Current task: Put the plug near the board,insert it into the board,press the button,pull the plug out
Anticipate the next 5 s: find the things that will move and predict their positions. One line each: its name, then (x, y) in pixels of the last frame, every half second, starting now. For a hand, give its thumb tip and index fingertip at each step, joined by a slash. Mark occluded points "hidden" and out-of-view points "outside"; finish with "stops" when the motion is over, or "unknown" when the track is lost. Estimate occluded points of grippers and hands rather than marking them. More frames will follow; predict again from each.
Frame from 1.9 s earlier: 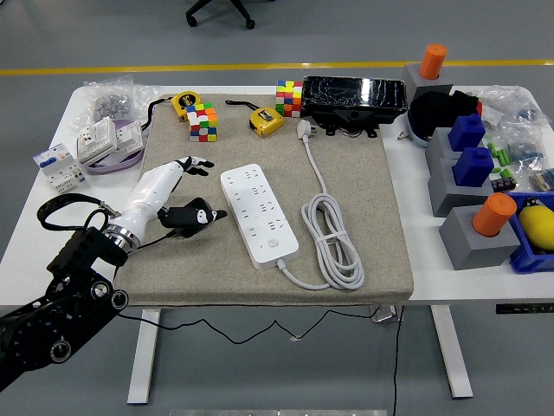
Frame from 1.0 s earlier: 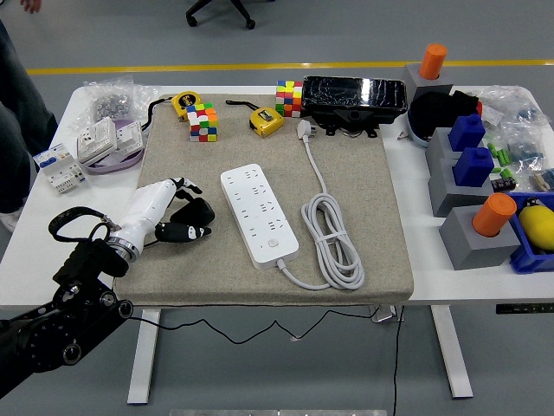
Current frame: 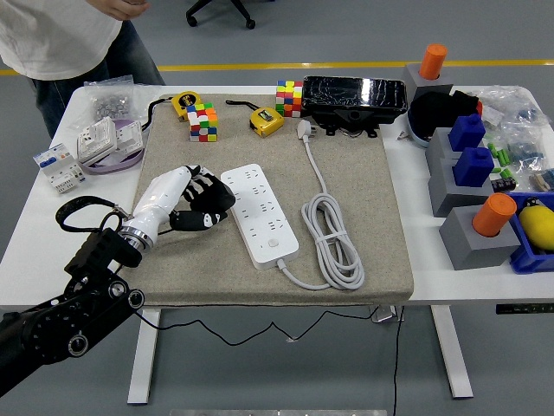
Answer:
black power adapter plug: (213, 199) (229, 202) (231, 199) (233, 206) (229, 209) (227, 213) (228, 218) (228, 218) (228, 217) (228, 215) (232, 212)
left hand (white and black robot hand): (226, 215)/(221, 187) (241, 218)/(236, 189) (243, 215)/(239, 186) (244, 222)/(241, 192) (240, 224)/(236, 196) (239, 227)/(235, 196) (243, 229)/(240, 181) (239, 222)/(234, 174) (239, 235)/(231, 203) (242, 235)/(234, 201) (251, 231)/(241, 197)
hand (human hand) on the right: (144, 1)/(147, 8) (192, 1)/(190, 10) (226, 42)/(228, 67) (265, 140)/(262, 170) (262, 149)/(261, 177) stops

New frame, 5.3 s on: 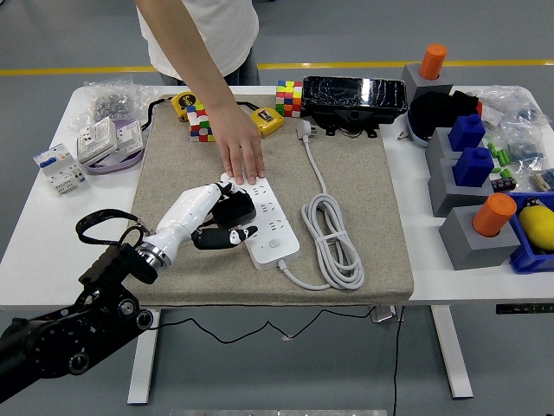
left hand (white and black robot hand): (256, 229)/(246, 195) (259, 229)/(248, 195) (271, 224)/(265, 194) (267, 267)/(268, 236) (263, 282)/(274, 242) (262, 284)/(274, 241) (269, 269)/(279, 231) (283, 240)/(286, 213) (279, 252)/(282, 225) (271, 278)/(277, 245) (274, 276)/(280, 241)

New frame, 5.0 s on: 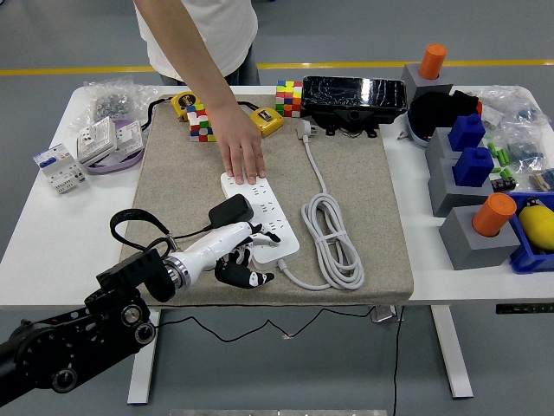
black power adapter plug: (231, 213) (231, 213) (231, 213) (231, 213) (231, 213) (231, 213) (234, 209) (227, 200) (209, 195) (198, 199) (193, 205)
left hand (white and black robot hand): (274, 276)/(280, 241) (272, 278)/(278, 242) (275, 273)/(281, 237) (257, 200)/(254, 172) (258, 227)/(244, 179) (248, 226)/(240, 192) (248, 221)/(243, 191) (242, 213)/(237, 182) (224, 207)/(218, 178) (213, 210)/(207, 181) (208, 215)/(203, 177)
hand (human hand) on the right: (261, 149)/(262, 177) (261, 149)/(262, 177) (261, 149)/(263, 177) (260, 153)/(262, 178) (268, 162)/(267, 185) stops

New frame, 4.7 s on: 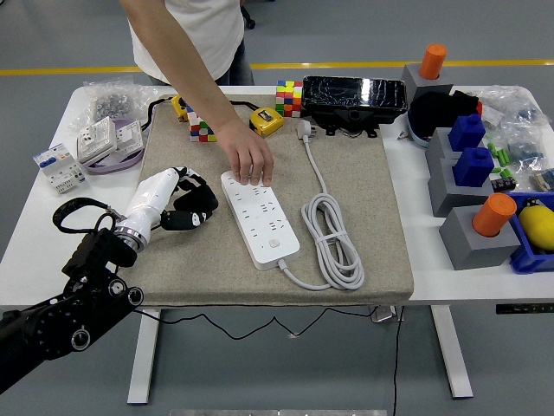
left hand (white and black robot hand): (211, 213)/(205, 184) (205, 216)/(202, 172) (213, 179)/(194, 134) (200, 150)/(172, 112) (189, 145)/(163, 115) (177, 140)/(153, 114) (171, 136)/(148, 111) (167, 133)/(144, 111) (166, 131)/(143, 110) (164, 127)/(141, 106) (163, 124)/(140, 103)
hand (human hand) on the right: (269, 162)/(266, 185) (274, 163)/(265, 185) (280, 161)/(277, 191) (286, 158)/(282, 193) (282, 111)/(275, 149) outside outside (67, 2)/(62, 9) outside outside outside

